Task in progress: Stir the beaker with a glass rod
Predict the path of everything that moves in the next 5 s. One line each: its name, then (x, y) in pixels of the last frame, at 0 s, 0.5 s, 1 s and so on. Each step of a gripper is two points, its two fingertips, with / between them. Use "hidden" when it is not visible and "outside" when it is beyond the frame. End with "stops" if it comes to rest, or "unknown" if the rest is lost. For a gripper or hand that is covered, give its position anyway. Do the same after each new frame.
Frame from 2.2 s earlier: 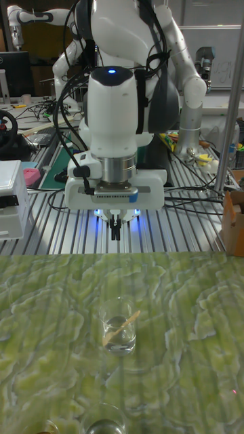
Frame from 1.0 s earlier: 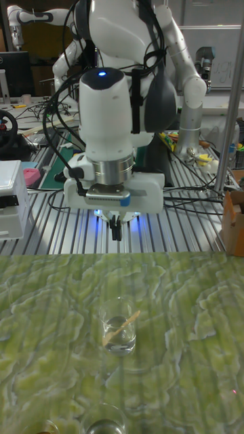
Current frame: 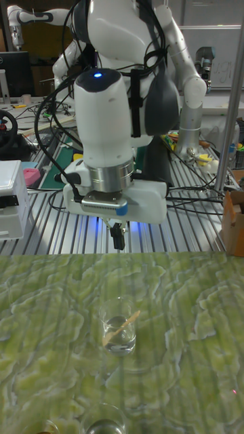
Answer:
robot gripper: (117, 249)/(122, 249) (117, 249)/(122, 250) (118, 249)/(123, 250) (119, 250)/(124, 251) (124, 261)/(129, 263) (130, 273)/(135, 275) (135, 285)/(140, 287) (138, 296)/(143, 298) (140, 308)/(145, 310) (140, 310)/(145, 312) (139, 313)/(144, 315)

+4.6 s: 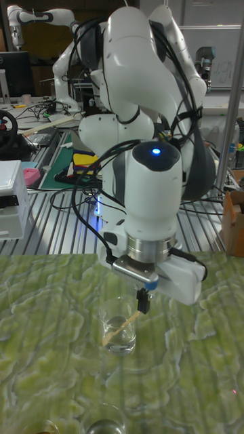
robot gripper: (140, 311)/(145, 313) (139, 313)/(144, 315) (136, 313)/(144, 317) (127, 309)/(153, 322) (120, 305)/(160, 326) (120, 309)/(159, 329) (120, 309)/(159, 329) (120, 310)/(158, 329) (120, 310)/(158, 329) (124, 313)/(154, 327) (130, 315)/(148, 324)

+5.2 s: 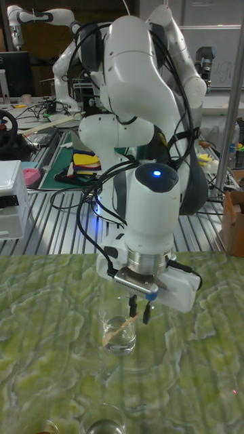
wooden stirring spoon: (120, 329) (121, 330) (120, 331) (119, 331) (118, 331) (118, 324) (118, 320) (123, 321) (128, 322) (116, 324) (106, 324)
robot gripper: (132, 317)/(146, 323) (135, 318)/(141, 321) (130, 316)/(137, 319) (124, 314)/(131, 317) (120, 312)/(126, 314) (118, 306)/(124, 308) (116, 301)/(122, 303) (121, 302)/(128, 304) (127, 303)/(133, 305) (113, 306)/(119, 308) (102, 306)/(108, 308)

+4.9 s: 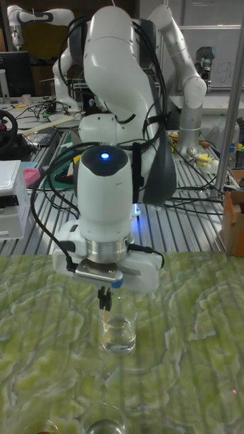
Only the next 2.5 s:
wooden stirring spoon: (106, 326) (107, 315) (111, 312) (119, 318) (119, 320) (109, 318)
robot gripper: (102, 309)/(108, 310) (102, 296)/(108, 297) (107, 292)/(114, 294) (116, 298)/(123, 300) (117, 301)/(123, 303) (106, 300)/(112, 302)

